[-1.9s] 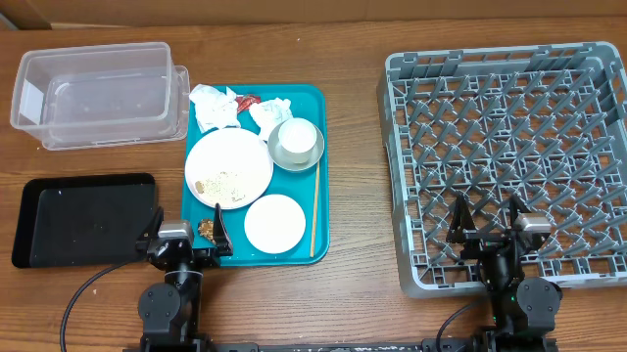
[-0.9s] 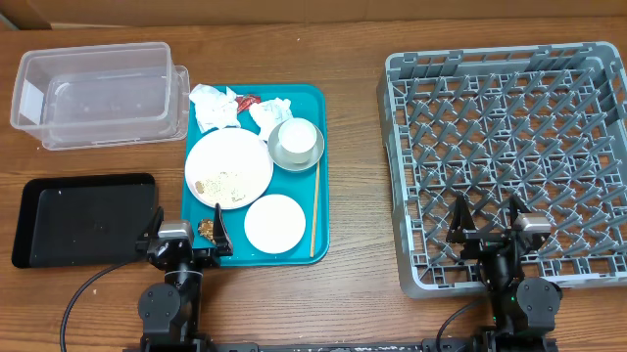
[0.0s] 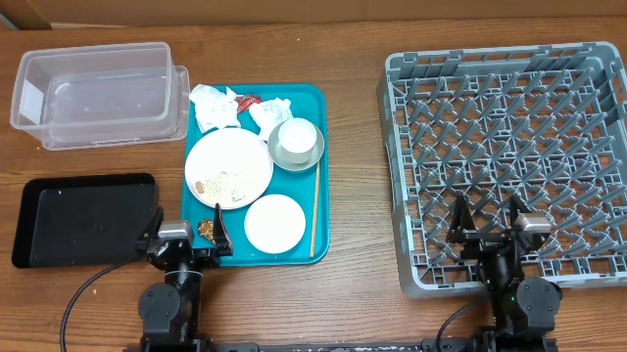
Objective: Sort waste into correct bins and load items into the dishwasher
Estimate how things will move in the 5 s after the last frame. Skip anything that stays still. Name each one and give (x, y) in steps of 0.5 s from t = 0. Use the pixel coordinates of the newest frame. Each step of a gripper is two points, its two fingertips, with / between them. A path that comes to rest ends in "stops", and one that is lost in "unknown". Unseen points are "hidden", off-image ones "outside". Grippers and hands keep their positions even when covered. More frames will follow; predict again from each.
robot's left gripper: (163, 208)/(216, 204) (213, 206)/(247, 210) (233, 207)/(259, 222) (226, 214)/(262, 209) (227, 190)/(267, 181) (183, 230)/(227, 202) (192, 246)/(229, 210) (192, 255)/(218, 221) (202, 255)/(220, 226) (205, 255)/(219, 232) (208, 250)/(217, 237)

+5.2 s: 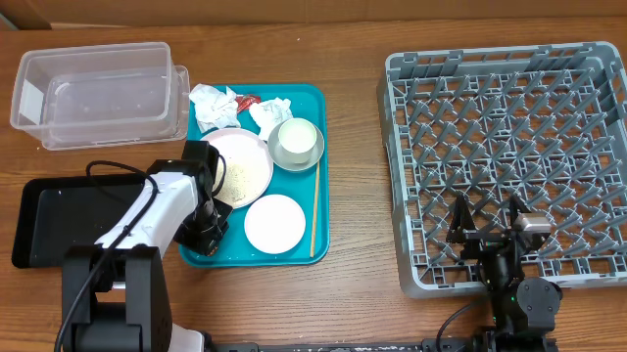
brown food scrap: (209, 238) (208, 236) hidden hidden (118, 248) (120, 248) (123, 246) stops
large white plate: (228, 168) (228, 168) (228, 168) (228, 168) (228, 168) (228, 168) (228, 168) (228, 168) (226, 175) (224, 184) (219, 184)
loose white rice: (223, 185) (223, 185) (223, 185) (223, 185) (223, 185) (223, 185) (223, 185) (223, 185) (222, 191) (220, 199) (216, 200)
robot's left gripper: (212, 245)/(213, 244) (211, 238)/(211, 238) (177, 205)/(177, 205) (88, 211)/(90, 200) (88, 237)/(97, 187) (170, 171)/(200, 144) (240, 152)/(262, 148) (255, 173)/(273, 171) (258, 184)/(271, 183) (260, 184)/(271, 183) (262, 182)/(262, 182)

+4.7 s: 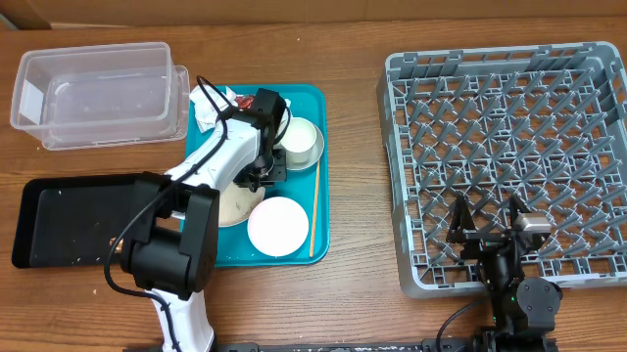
large white plate: (222, 186) (217, 183) (212, 180) (205, 177) (164, 179) (114, 186) (97, 184) (79, 183) (68, 180) (82, 180) (133, 172)
loose white rice: (218, 201) (214, 199) (210, 196) (203, 192) (162, 195) (114, 202) (103, 212) (93, 222) (86, 228) stops
robot's left gripper: (264, 183)/(264, 183) (261, 176)/(261, 176) (256, 169)/(256, 169) (246, 172)/(246, 172) (206, 148)/(206, 148) (142, 147)/(142, 147) (97, 145)/(97, 145) (59, 150)/(59, 150) (45, 151)/(45, 151) (58, 154)/(58, 153) (108, 144)/(108, 144)

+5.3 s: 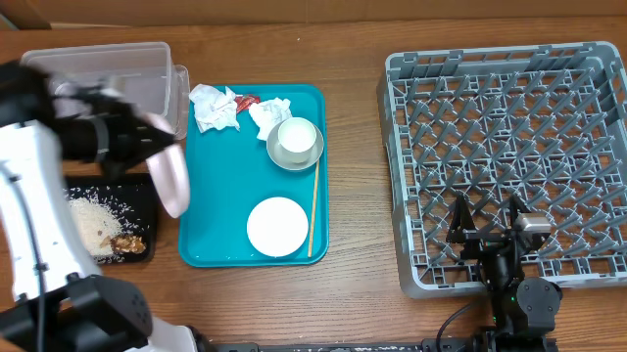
large white plate: (165, 166) (213, 177) (228, 178) (228, 181) stops
crumpled white napkin: (270, 116) (270, 116) (270, 116) (270, 116) (270, 116) (270, 116) (271, 117) (271, 117) (272, 118) (247, 94) (201, 50)
robot's left gripper: (173, 140)/(174, 140) (260, 151)/(260, 151) (268, 164)/(269, 164) (264, 166)/(274, 165) (263, 156)/(274, 154) (235, 96)/(266, 78) (250, 123)/(278, 109) (259, 121)/(272, 115) (274, 122)/(274, 121) (251, 89)/(251, 89) (197, 52)/(197, 52)

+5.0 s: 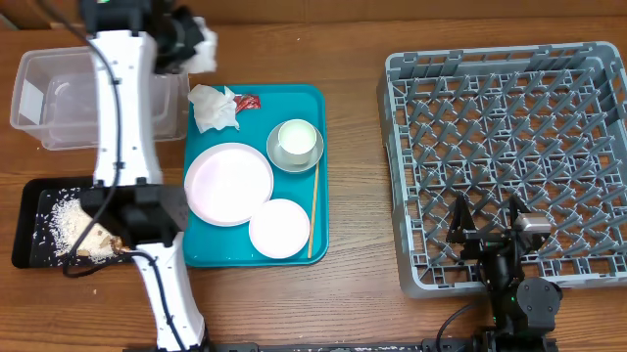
crumpled white napkin: (198, 47) (116, 99) (110, 103) stops
crumpled white napkin: (215, 108) (215, 108) (215, 108) (215, 108) hidden hidden hidden hidden hidden hidden (132, 93)
robot's left gripper: (187, 53)/(187, 52) (96, 74)/(134, 39) (187, 73)/(217, 49) (214, 84)/(240, 71) (219, 122)/(244, 111) (224, 128)/(247, 117) (231, 133)/(241, 127) (233, 123)/(234, 123) (216, 66)/(216, 66) (152, 60)/(152, 60) (113, 87)/(147, 58)

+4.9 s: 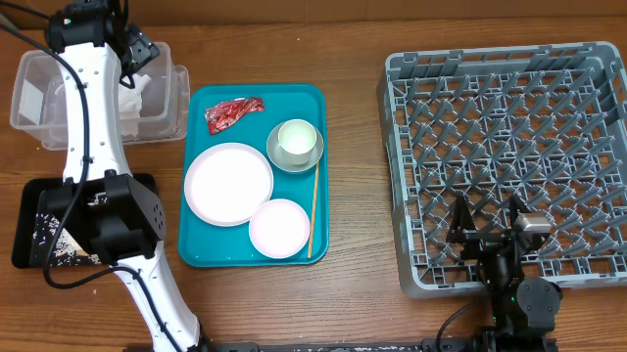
red wrapper: (233, 112) (233, 112) (233, 112) (233, 112) (233, 112) (233, 112) (238, 69) hidden hidden (118, 102) hidden
robot's left gripper: (106, 85)/(141, 56) (181, 104)/(216, 79) (222, 76)/(267, 71) (223, 103)/(265, 109) (230, 106)/(266, 113) (246, 102)/(252, 104) (244, 74)/(244, 74) (195, 32)/(195, 32) (98, 61)/(103, 59) (95, 87)/(123, 74) (126, 97)/(126, 97)

